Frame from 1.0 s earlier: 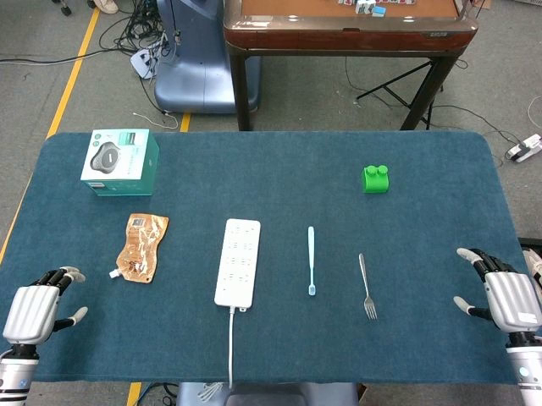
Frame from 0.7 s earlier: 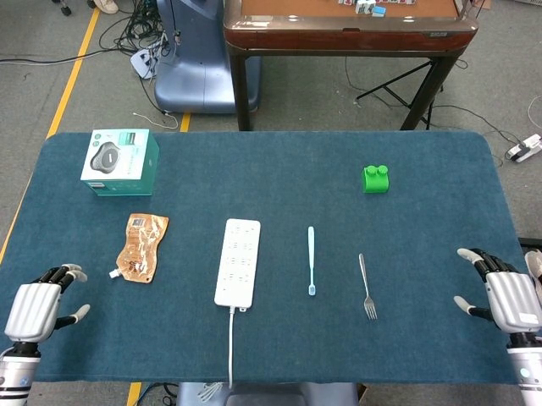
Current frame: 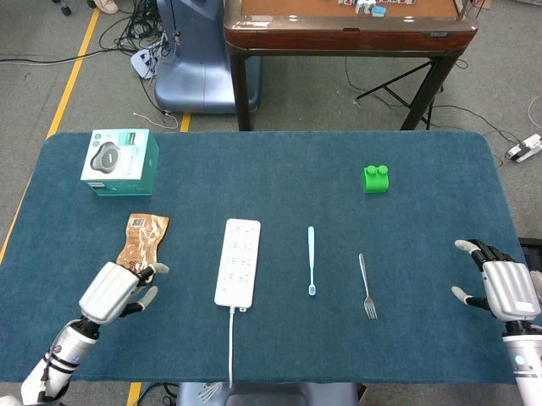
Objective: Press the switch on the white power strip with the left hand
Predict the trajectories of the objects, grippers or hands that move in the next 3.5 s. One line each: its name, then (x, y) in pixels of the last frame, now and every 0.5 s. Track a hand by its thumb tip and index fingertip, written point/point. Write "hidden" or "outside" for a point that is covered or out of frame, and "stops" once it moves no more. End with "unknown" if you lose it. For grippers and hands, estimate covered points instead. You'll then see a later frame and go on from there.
left robot hand: (156, 288)/(168, 270) (203, 302)/(220, 288) (212, 304)/(229, 292) (217, 305)/(235, 290) (216, 305)/(233, 290) (217, 305)/(235, 289) (213, 303)/(231, 287) (195, 289)/(214, 269)

